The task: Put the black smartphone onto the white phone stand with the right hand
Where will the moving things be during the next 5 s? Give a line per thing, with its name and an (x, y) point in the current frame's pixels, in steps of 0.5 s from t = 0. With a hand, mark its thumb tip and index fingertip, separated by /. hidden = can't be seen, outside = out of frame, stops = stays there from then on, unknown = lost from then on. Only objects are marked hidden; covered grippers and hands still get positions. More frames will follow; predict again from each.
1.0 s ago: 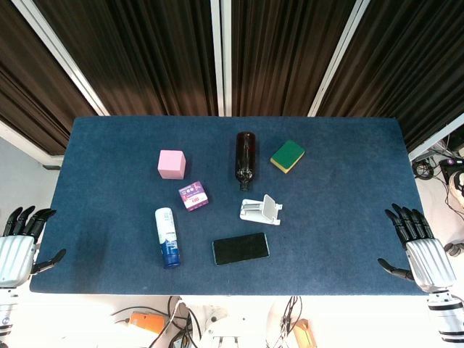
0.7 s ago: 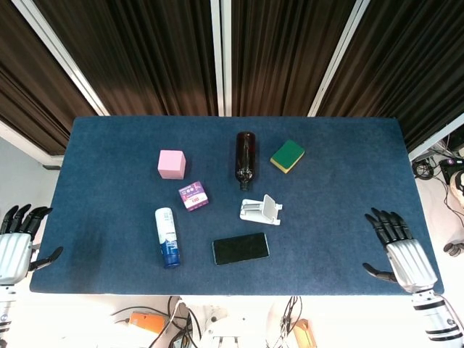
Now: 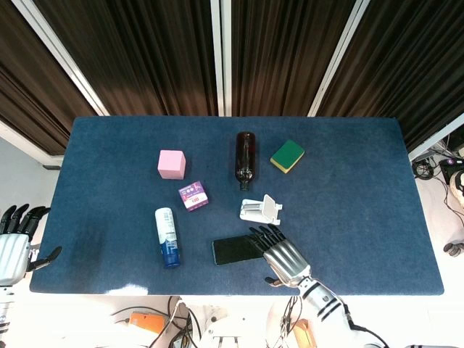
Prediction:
black smartphone: (241, 249) (241, 249) (241, 249) (240, 248) (236, 247) (230, 247) (239, 231) (264, 203) (271, 196) (266, 199) (265, 201)
left hand: (61, 247)/(50, 209) (62, 246)/(52, 207) (63, 245)/(53, 207) (64, 245)/(53, 207) (65, 246)/(55, 207) (66, 246)/(57, 207) (68, 245)/(59, 207) (70, 245)/(61, 207) stops
right hand: (265, 279)/(246, 236) (237, 268)/(221, 234) (236, 266)/(219, 232) (235, 266)/(219, 233) (230, 264)/(215, 232) (224, 263)/(210, 233) (234, 248)/(223, 213) (256, 220)/(254, 183) (265, 211)/(266, 176) (260, 215)/(259, 180) (259, 216)/(258, 181)

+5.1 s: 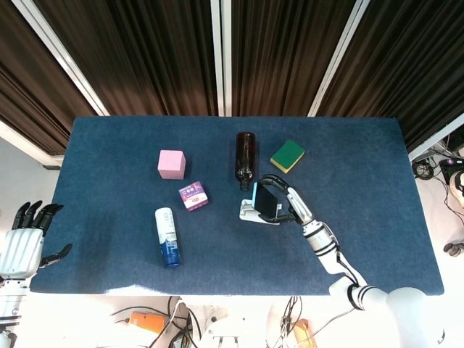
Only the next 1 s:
right hand: (260, 216)/(259, 181) (261, 217)/(260, 175) (297, 217)/(299, 170)

